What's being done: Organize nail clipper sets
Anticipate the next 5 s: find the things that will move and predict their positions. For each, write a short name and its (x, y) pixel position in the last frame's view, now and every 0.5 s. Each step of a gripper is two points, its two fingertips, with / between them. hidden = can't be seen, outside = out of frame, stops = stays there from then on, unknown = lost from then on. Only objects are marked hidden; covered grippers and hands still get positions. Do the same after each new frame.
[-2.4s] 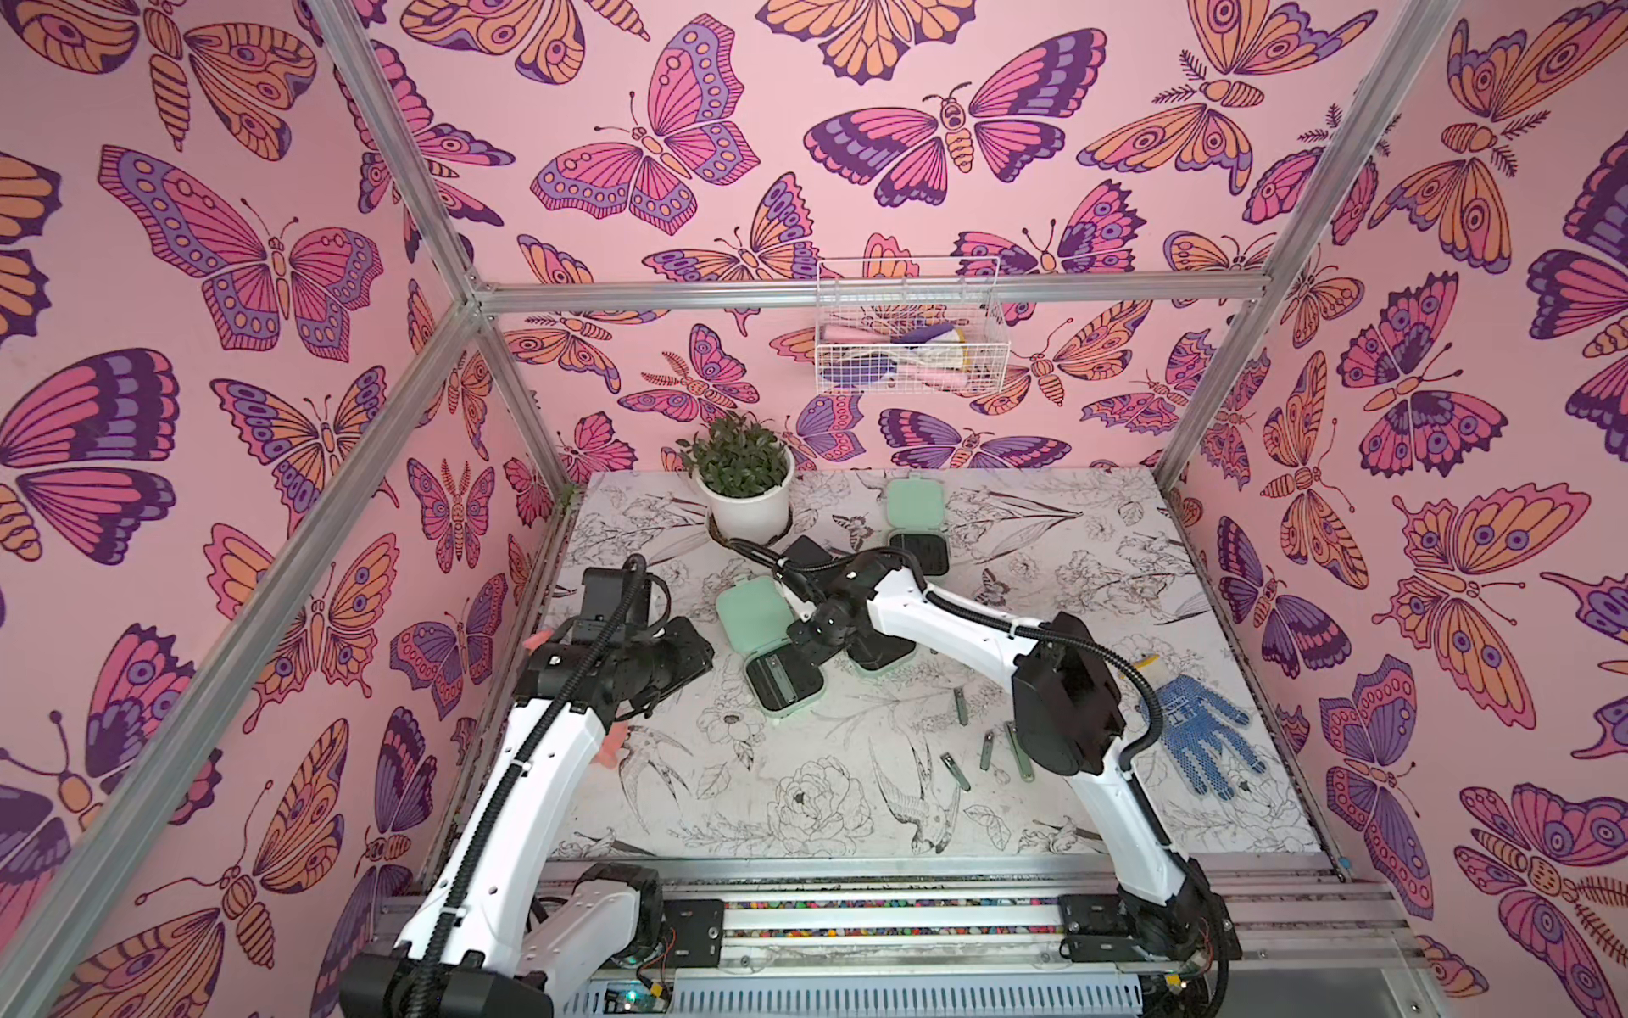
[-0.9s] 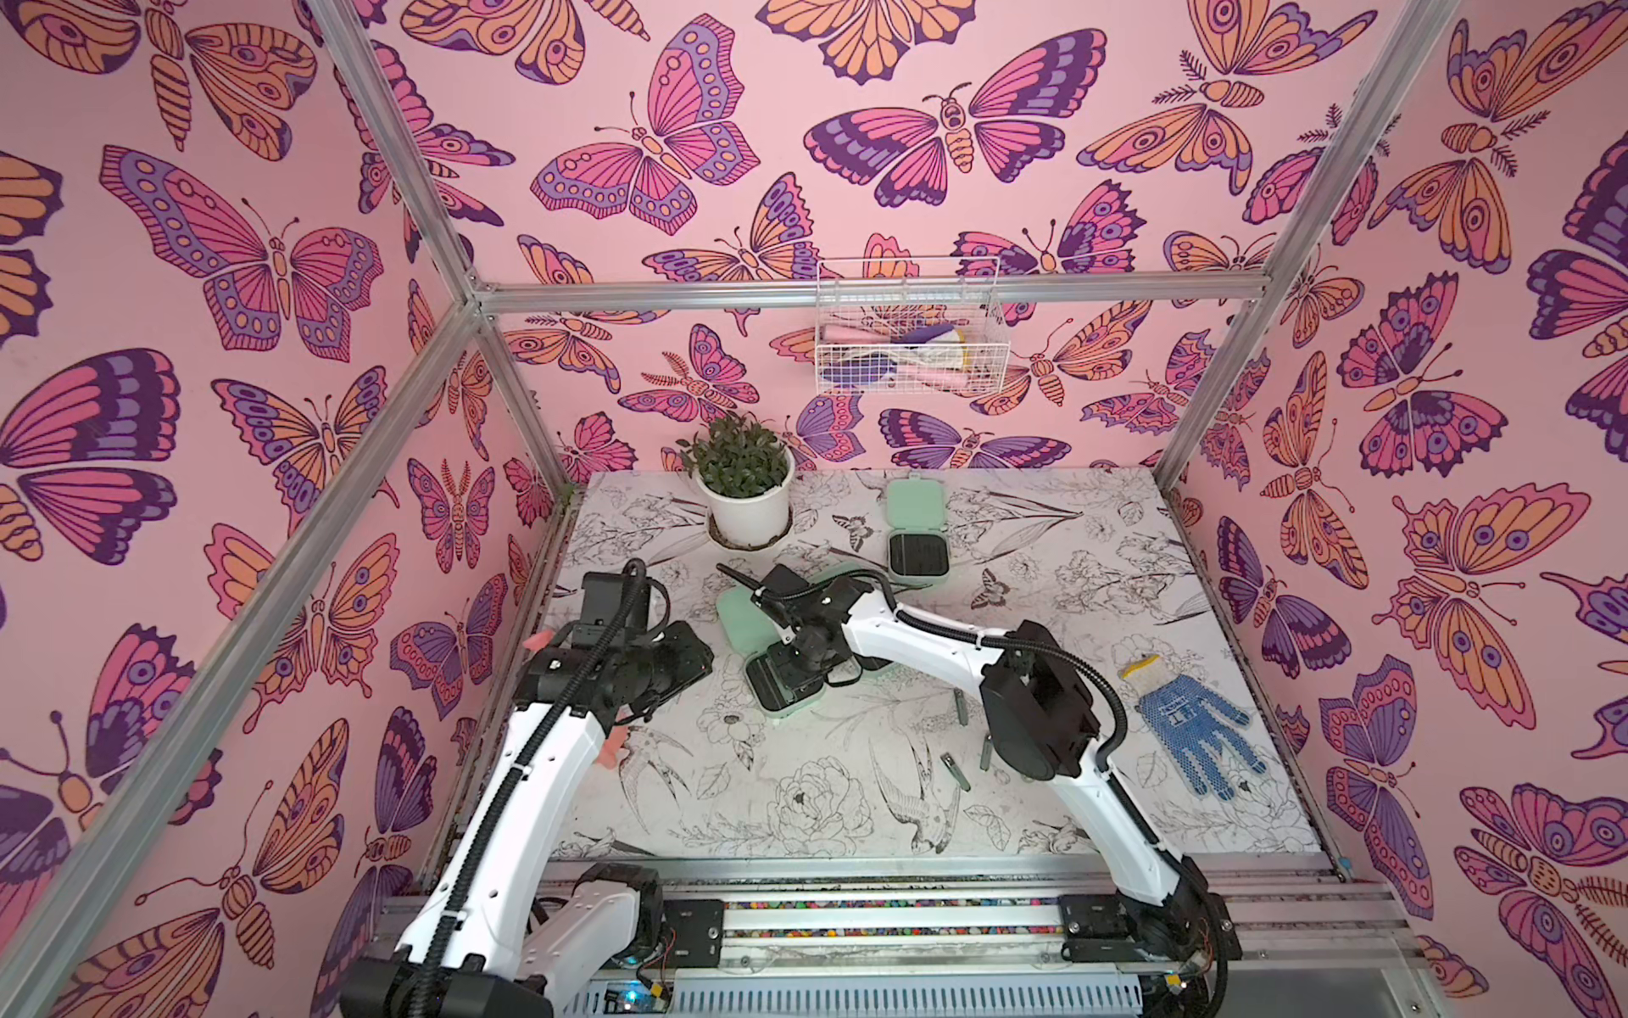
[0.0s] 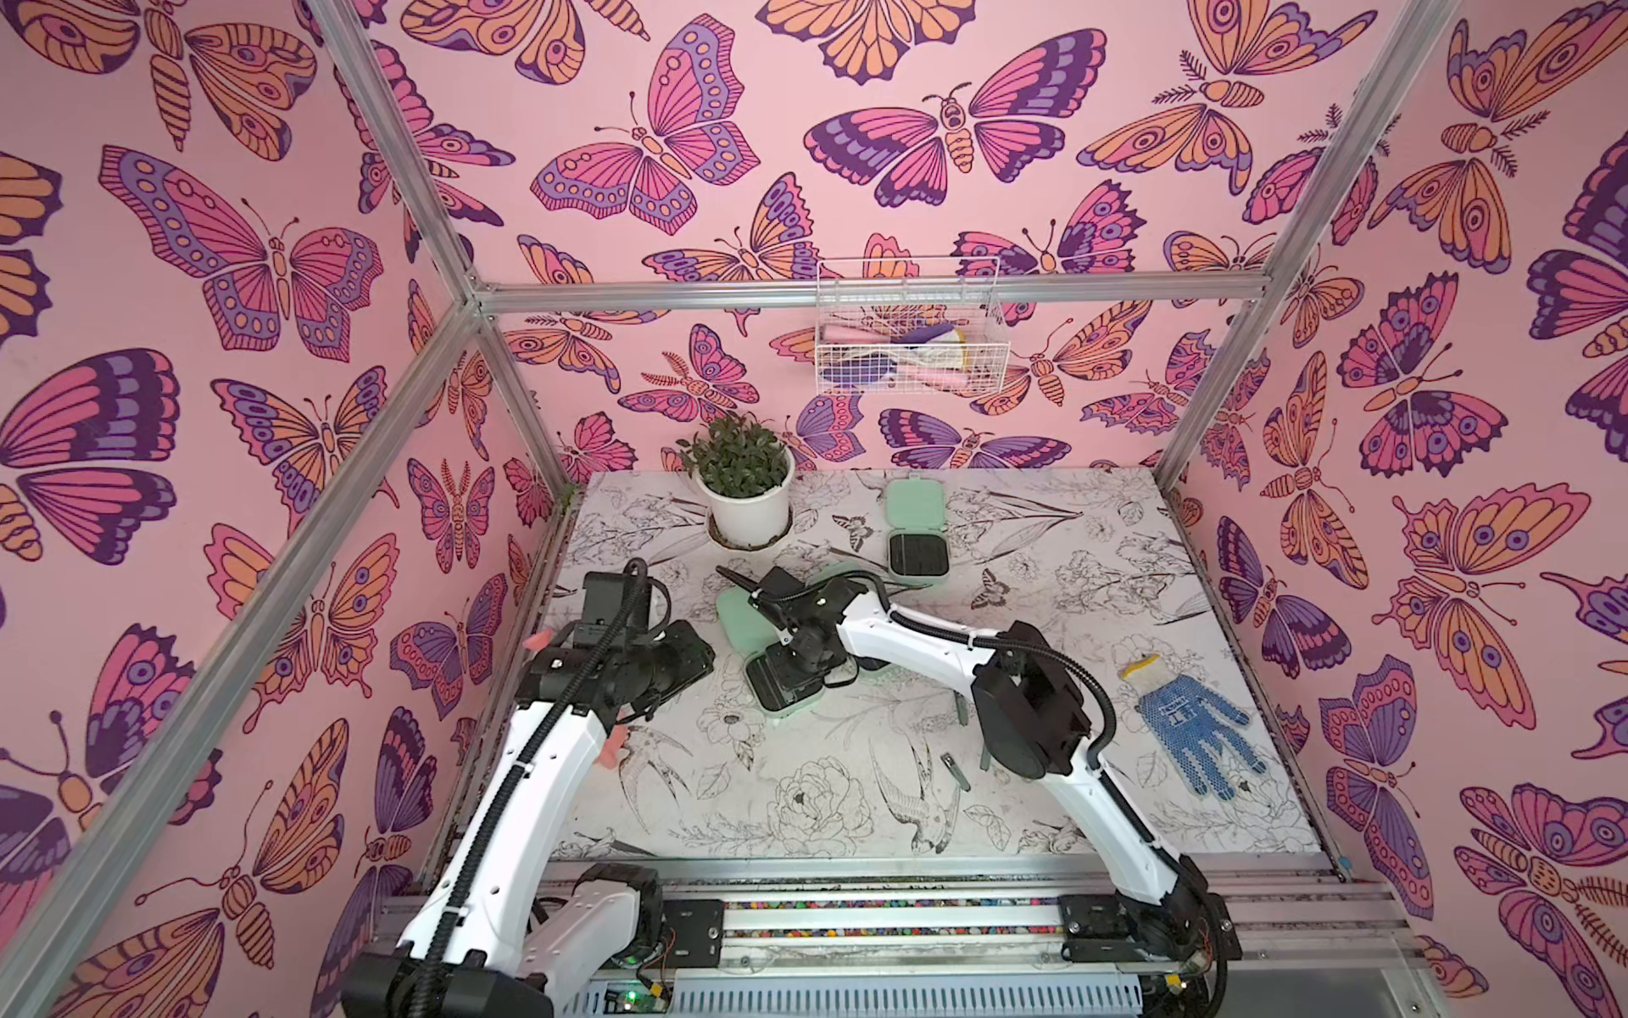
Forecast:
robot's left gripper: (687, 668)/(711, 652) (689, 667)/(713, 651) (690, 667)/(714, 651) (690, 668)/(714, 652) (690, 668)/(714, 652) (694, 670)/(719, 654) (728, 674)/(755, 659) stops
robot's right gripper: (789, 677)/(795, 674) (789, 677)/(796, 674) (787, 679)/(799, 674) (786, 678)/(801, 671) (784, 671)/(798, 665) (838, 642)/(852, 635) (971, 711)/(989, 710) (949, 765)/(970, 758) (940, 771)/(960, 764) stops

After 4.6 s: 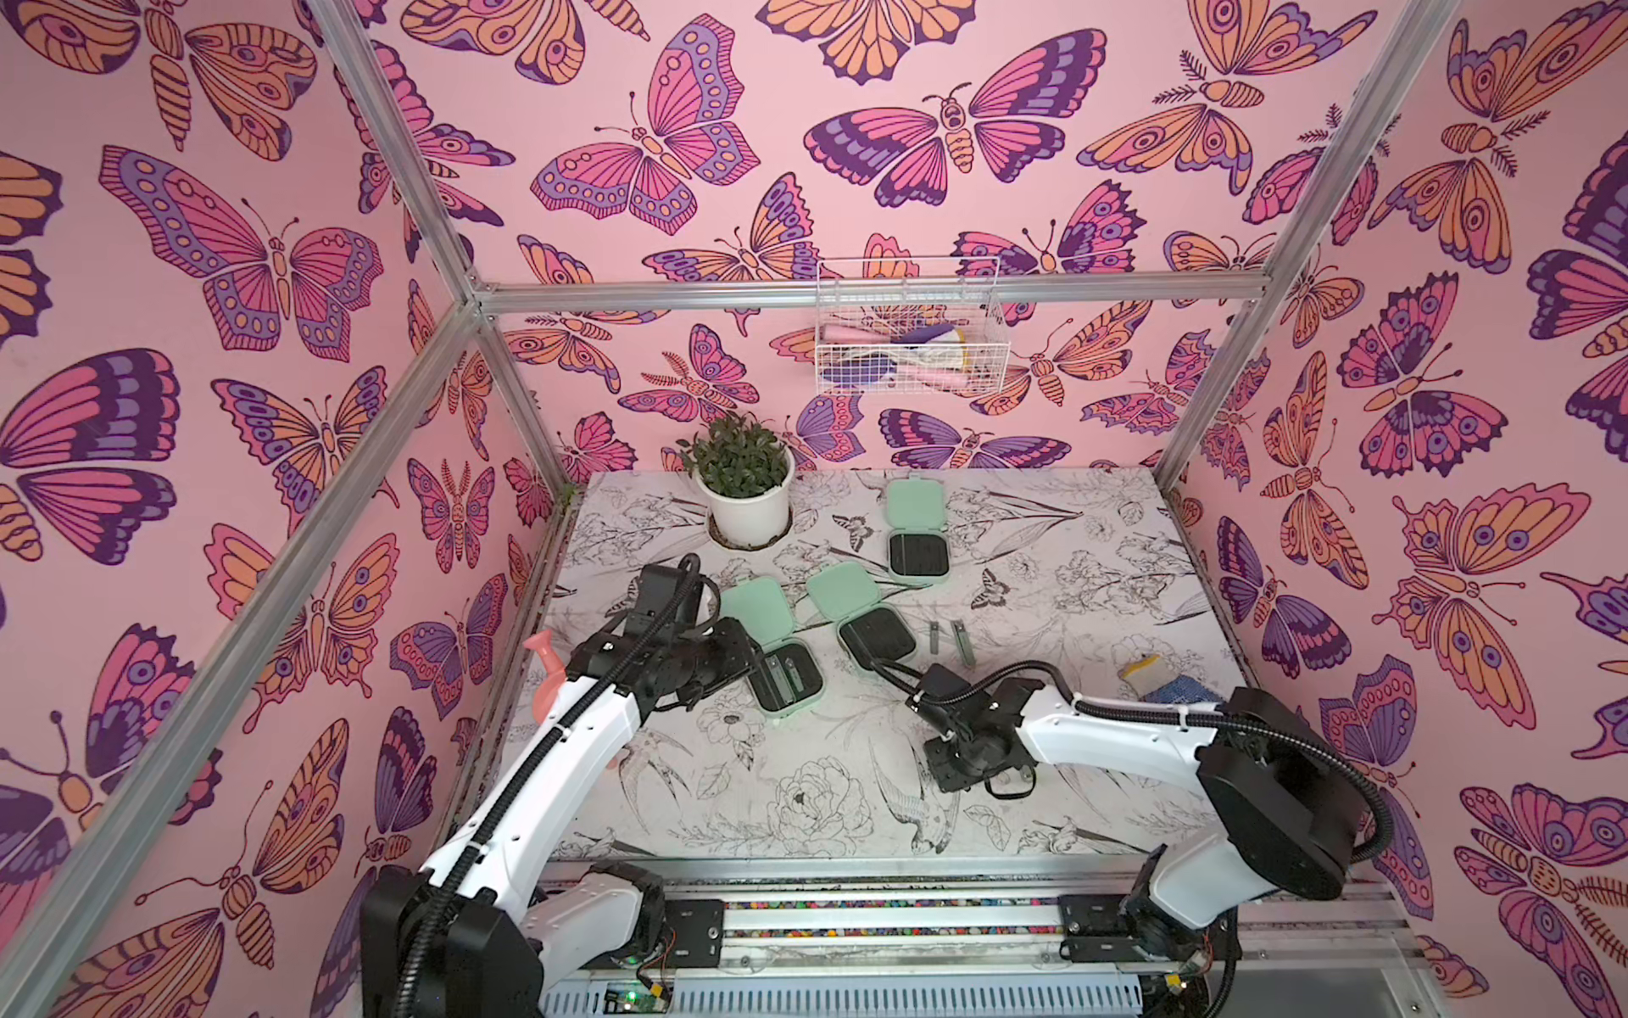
robot's right gripper: (945, 773)/(958, 768) (949, 775)/(955, 773) (892, 704)/(898, 701) (812, 662)/(818, 659) (794, 671)/(799, 667) stops

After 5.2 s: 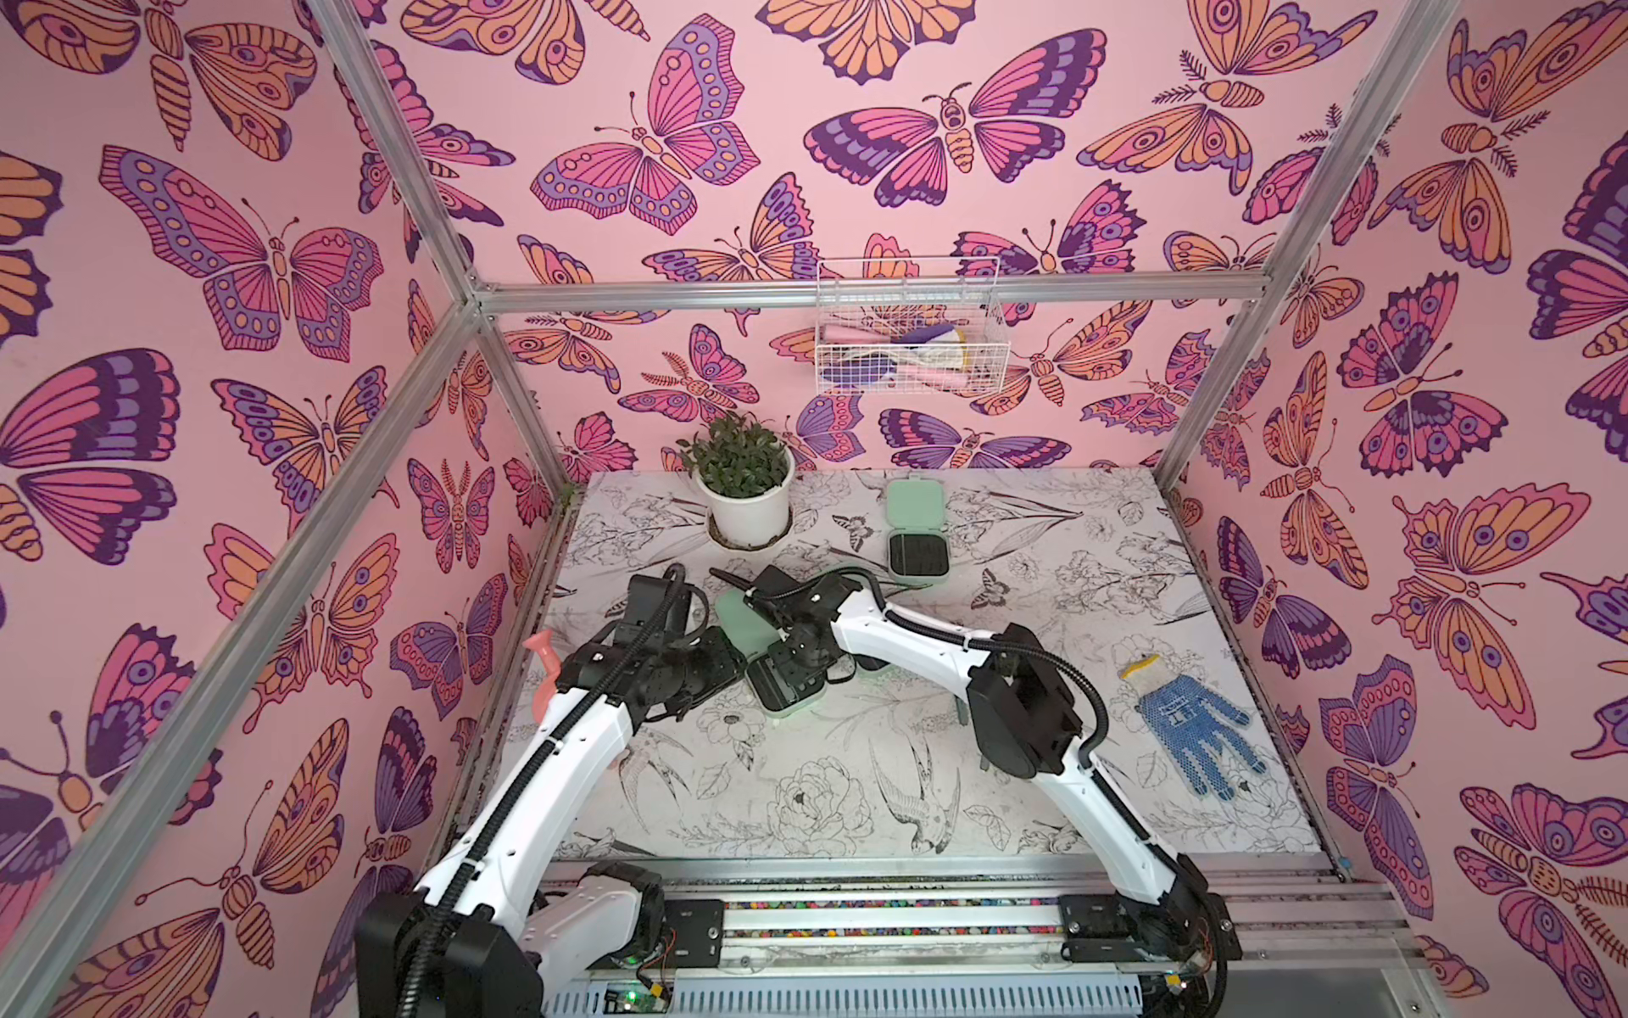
robot's left gripper: (722, 674)/(744, 660) (721, 674)/(744, 660) (721, 674)/(744, 660) (721, 674)/(744, 660) (721, 674)/(744, 660) (721, 674)/(744, 660) (721, 674)/(744, 660) (688, 665)/(726, 638) (679, 629)/(701, 602) (679, 611)/(701, 584) (680, 611)/(702, 584)

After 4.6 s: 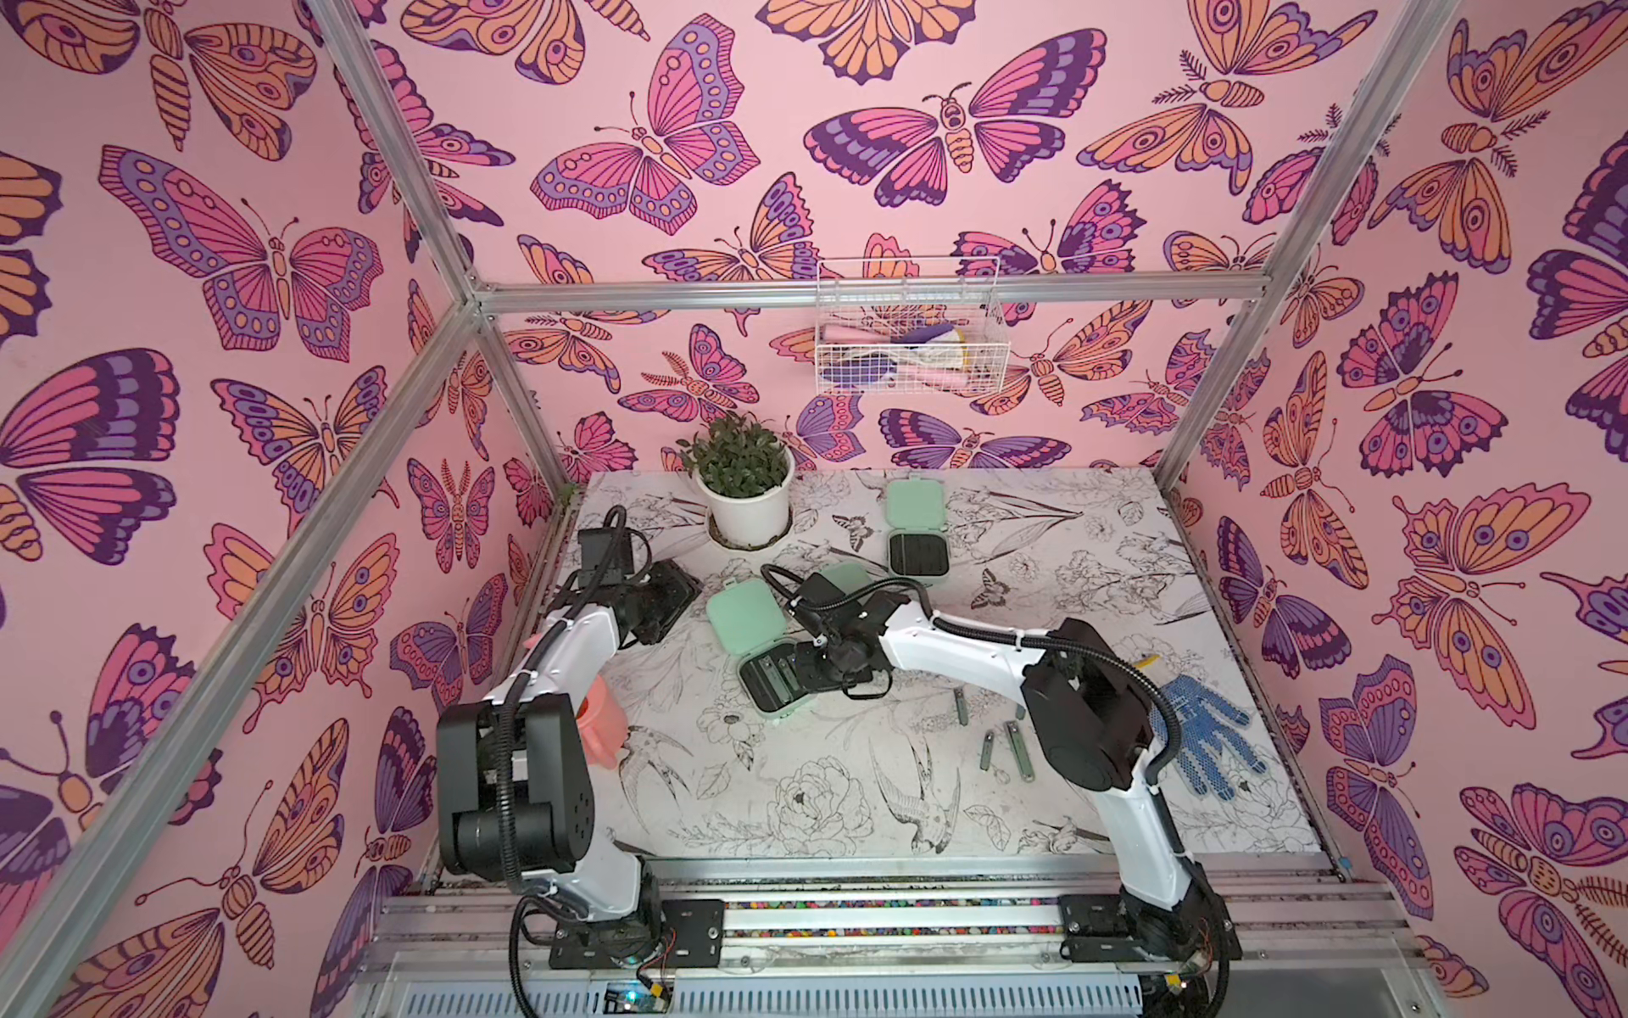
mint green manicure case: (761, 646) (764, 643) (774, 659) (788, 662) (793, 662) (791, 662) (801, 663) (810, 665) (816, 669) (824, 677) (829, 685)
green nail clipper: (781, 674) (785, 671) (802, 683) (821, 680) (826, 677) (824, 677) (824, 677) (825, 678) (827, 680) (827, 680) hidden
small green nail clipper: (791, 669) (795, 666) (810, 676) (828, 671) (834, 667) (832, 667) (832, 667) (832, 667) (834, 669) (834, 669) hidden
robot's left gripper: (679, 611)/(702, 584) (679, 610)/(702, 583) (673, 624)/(697, 598) (689, 715)/(695, 708) (736, 683)/(740, 678) (735, 671)/(744, 661) (754, 656)/(763, 648) (765, 653)/(775, 646) (772, 647)/(782, 640) (814, 661)/(825, 657) (834, 687)/(847, 683)
robot's right gripper: (807, 679)/(818, 678) (813, 677)/(819, 676) (832, 680)/(832, 680) (859, 663)/(859, 663) (854, 664)/(855, 664) (853, 665)/(853, 664) (854, 664)/(854, 664) (851, 664)/(859, 656) (846, 654)/(864, 645) (890, 671)/(916, 671) (868, 672)/(887, 681)

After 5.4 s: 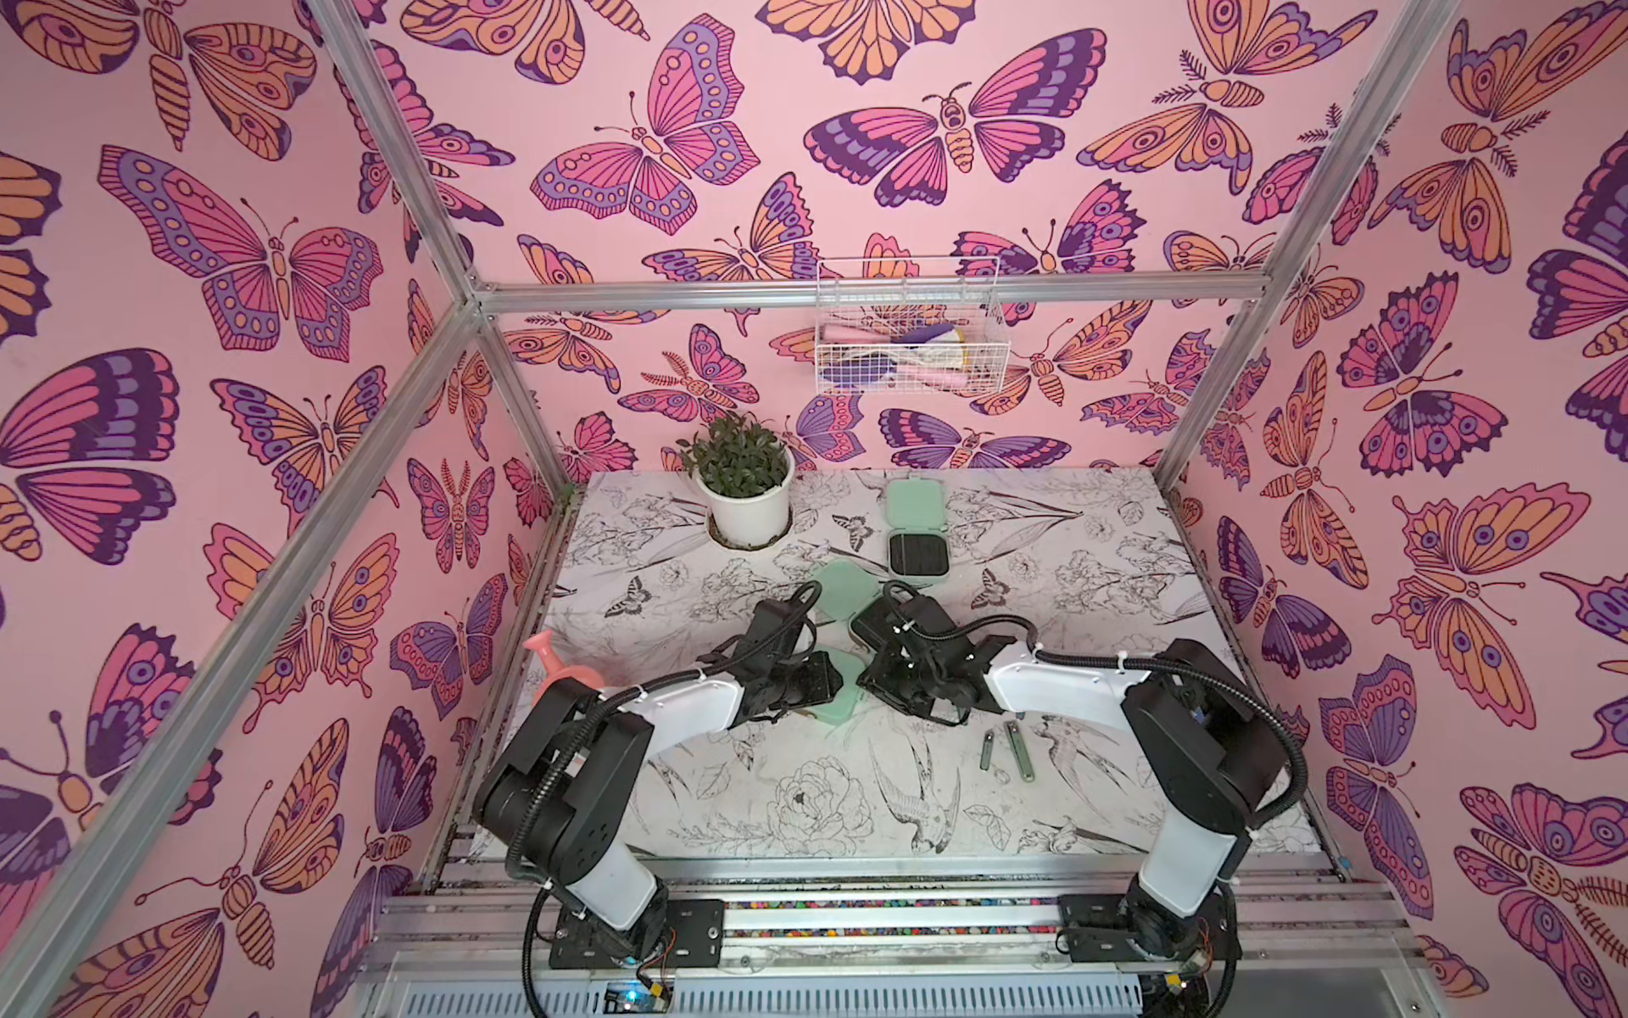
robot's left gripper: (828, 685)/(841, 683) (825, 685)/(840, 682) (823, 685)/(838, 682) (822, 685)/(837, 682) (821, 685)/(837, 682) (821, 685)/(837, 682) (821, 685)/(837, 682) (819, 683)/(835, 680) (811, 682)/(828, 680) (783, 681)/(804, 678) (776, 669)/(797, 665)
robot's right gripper: (859, 681)/(875, 692) (854, 685)/(868, 695) (851, 688)/(865, 697) (847, 685)/(859, 693) (849, 690)/(860, 698) (847, 690)/(858, 697) (846, 689)/(858, 697) (836, 684)/(847, 692) (834, 683)/(845, 691) stops

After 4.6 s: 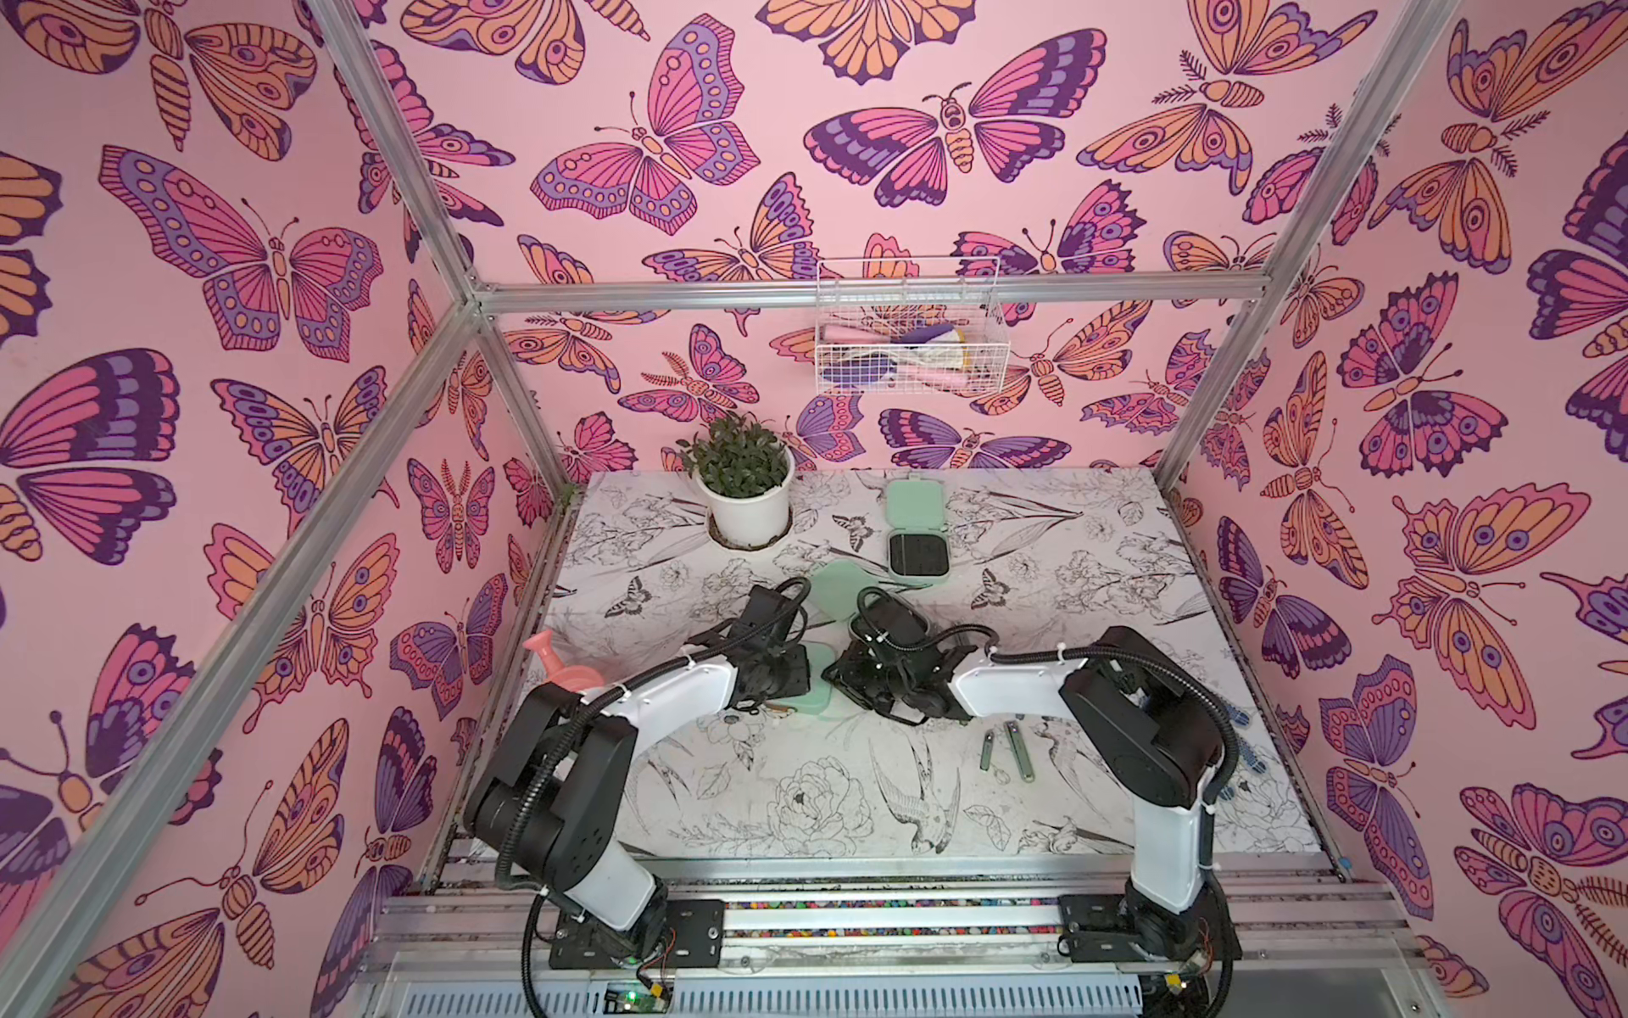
mint green manicure case: (804, 677) (799, 677) (796, 674) (791, 674) (781, 673) (767, 670) (740, 662) stops
robot's left gripper: (780, 680)/(801, 677) (774, 666)/(796, 662) (748, 677)/(784, 670) (763, 668)/(789, 662) (766, 660)/(790, 654) (729, 653)/(765, 645) (703, 604)/(749, 593) (789, 647)/(830, 640) (819, 647)/(856, 636) stops
robot's right gripper: (825, 676)/(835, 685) (824, 677)/(834, 685) (823, 676)/(833, 684) (823, 677)/(832, 684) (822, 676)/(832, 685) (793, 669)/(803, 677) (768, 661)/(783, 669) (913, 557)/(932, 558) (910, 611)/(926, 606) (899, 609)/(910, 605) (897, 613)/(903, 611)

